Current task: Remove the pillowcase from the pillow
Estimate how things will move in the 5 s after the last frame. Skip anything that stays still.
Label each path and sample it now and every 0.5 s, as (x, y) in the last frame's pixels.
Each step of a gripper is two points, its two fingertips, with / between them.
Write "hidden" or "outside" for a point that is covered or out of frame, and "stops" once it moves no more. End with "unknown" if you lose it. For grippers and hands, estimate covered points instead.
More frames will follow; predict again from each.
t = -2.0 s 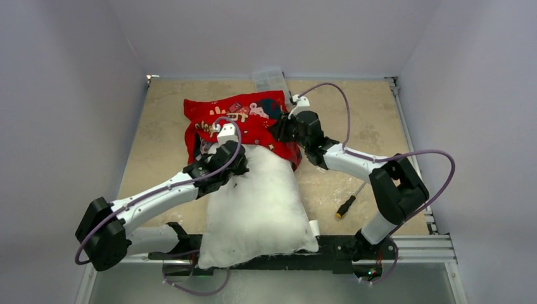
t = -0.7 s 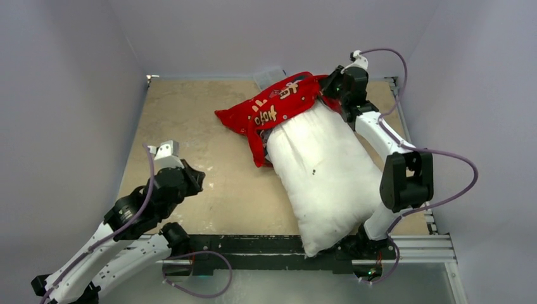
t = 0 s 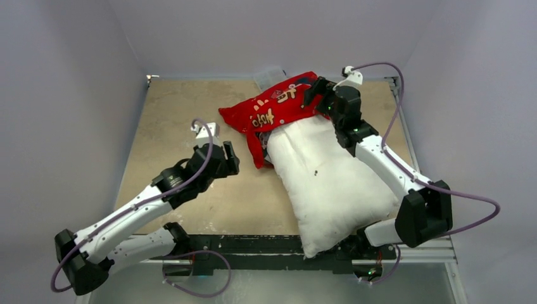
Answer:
white pillow: (327, 171) (327, 171) (327, 171) (327, 168) (323, 171) (313, 179) (313, 182) (299, 182) (279, 184) (275, 186) (271, 189)
red patterned pillowcase: (279, 108) (281, 109) (281, 109) (283, 110) (281, 111) (261, 125) (262, 129) (243, 135) (234, 124) (237, 123) (231, 121)
robot's left gripper: (221, 161)/(237, 160) (223, 155)/(240, 151) (222, 157)/(238, 154) (215, 159)/(232, 155) (214, 156)/(231, 151) (231, 136)/(248, 132) (247, 140)/(248, 140) (208, 134)/(210, 134) (192, 125)/(193, 124) (195, 125)/(221, 116) (219, 163)/(242, 157)
robot's right gripper: (305, 91)/(328, 98) (281, 129)/(306, 135) (281, 138)/(306, 145) (294, 144)/(303, 146) (284, 140)/(285, 140) (276, 143)/(276, 143) (274, 146)/(275, 146) (292, 136)/(293, 136) (290, 112)/(290, 112) (273, 125)/(296, 123) (258, 155)/(278, 150)

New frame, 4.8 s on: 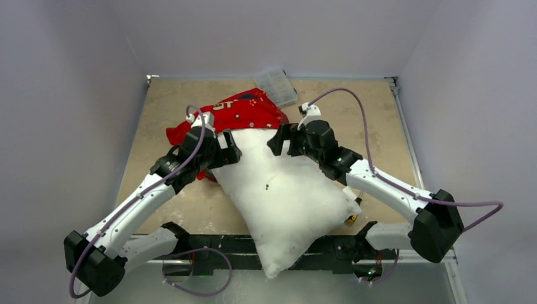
white pillow: (275, 186) (264, 193) (259, 192) (259, 192) (259, 194) (257, 194) (254, 196) (249, 199) (223, 190) (192, 187) (206, 170)
red patterned pillowcase: (232, 120) (229, 122) (237, 118) (236, 118) (235, 118) (251, 115) (278, 109) (299, 110) (343, 105) (387, 111) (392, 116)
robot's left gripper: (216, 157)/(240, 152) (215, 159)/(239, 152) (221, 137)/(246, 131) (233, 139)/(258, 134) (244, 147)/(245, 147) (229, 149)/(230, 149) (221, 149)/(222, 149) (217, 150)/(218, 150) (200, 153)/(201, 153) (171, 162)/(172, 161) (188, 133)/(190, 133)
robot's right gripper: (268, 143)/(290, 140) (238, 166)/(255, 157) (260, 117)/(281, 114) (264, 105)/(285, 104) (255, 117)/(272, 114) (278, 98)/(279, 98) (319, 73)/(319, 73) (340, 71)/(340, 71) (394, 66)/(395, 67) (457, 57)/(457, 58) (418, 56)/(418, 57)

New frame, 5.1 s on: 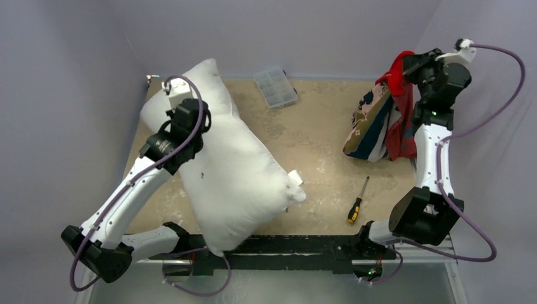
white pillow: (221, 161) (198, 165) (193, 165) stops
red patterned pillowcase: (385, 115) (359, 98) (345, 103) (333, 114) (327, 129) (315, 134) (303, 148) (301, 147) (299, 135) (312, 122) (315, 122)
robot's left gripper: (190, 117)/(191, 117) (178, 115)/(182, 114) (194, 116)/(216, 110) (263, 118)/(282, 124) (296, 123)/(313, 137) (279, 116)/(280, 116) (264, 119)/(265, 119) (262, 116)/(263, 115) (278, 127)/(279, 127) (249, 131)/(262, 130) (180, 137)/(205, 130)
robot's right gripper: (405, 54)/(405, 55) (389, 31)/(390, 31) (364, 38)/(364, 38) (351, 43)/(352, 43) (329, 68)/(329, 68) (334, 71)/(335, 71) (331, 72)/(350, 78) (293, 139)/(309, 141) (288, 134)/(300, 139) (319, 106)/(332, 116) (363, 73)/(381, 86)

